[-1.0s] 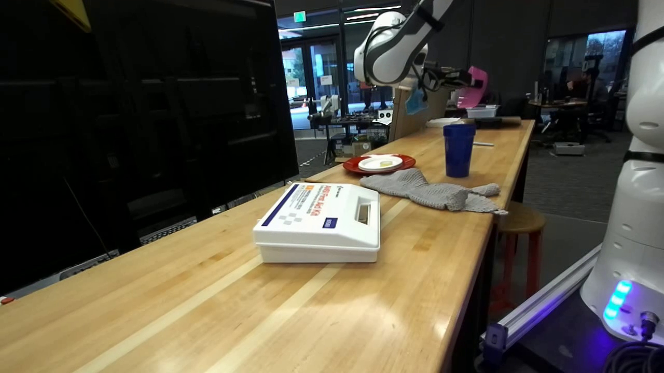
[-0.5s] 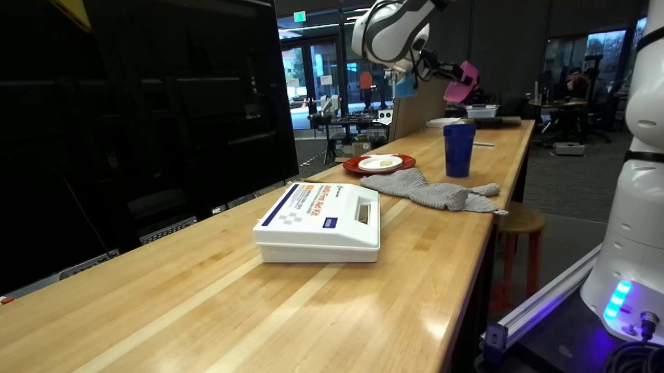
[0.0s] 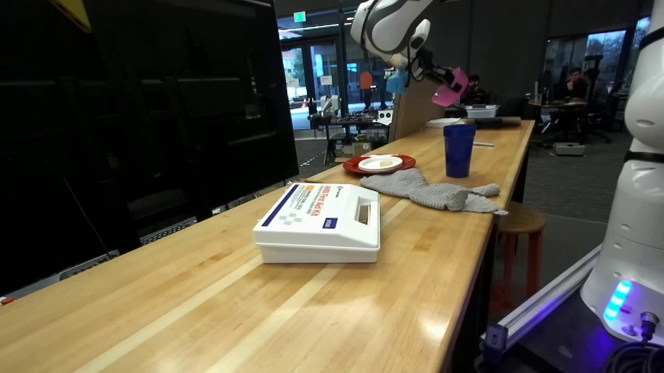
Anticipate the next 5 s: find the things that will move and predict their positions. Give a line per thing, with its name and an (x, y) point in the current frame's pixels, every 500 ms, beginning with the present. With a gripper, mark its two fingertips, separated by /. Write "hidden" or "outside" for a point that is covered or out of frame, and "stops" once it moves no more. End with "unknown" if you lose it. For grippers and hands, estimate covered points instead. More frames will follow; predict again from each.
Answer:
pink bowl: (450, 88) (439, 96) (427, 106) (419, 116) (411, 124) (402, 130) (397, 132) (392, 133) (391, 140) (388, 147) (382, 150)
gripper: (460, 90)/(460, 90) (448, 98)/(448, 98) (437, 108)/(436, 108) (429, 119)/(429, 118) (422, 128)/(421, 128) (414, 134)/(413, 134) (410, 135)/(409, 135) (404, 137)/(404, 136) (405, 143)/(405, 142) (402, 150)/(402, 149) (396, 153)/(395, 153)

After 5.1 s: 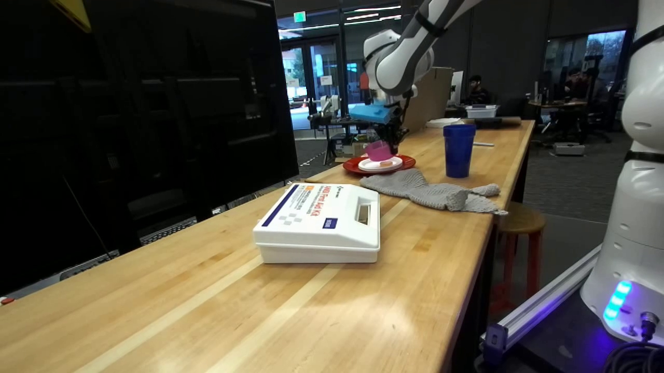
pink bowl: (381, 150) (376, 151) (372, 152) stops
gripper: (395, 154)/(394, 153) (391, 156)/(391, 156) (385, 156)/(384, 155) (381, 159)/(380, 158) (380, 159)/(379, 159) (382, 162)/(375, 159) (382, 162)/(365, 155) (375, 150)/(354, 144) (378, 133)/(354, 129) (393, 130)/(367, 130) (404, 138)/(379, 140)

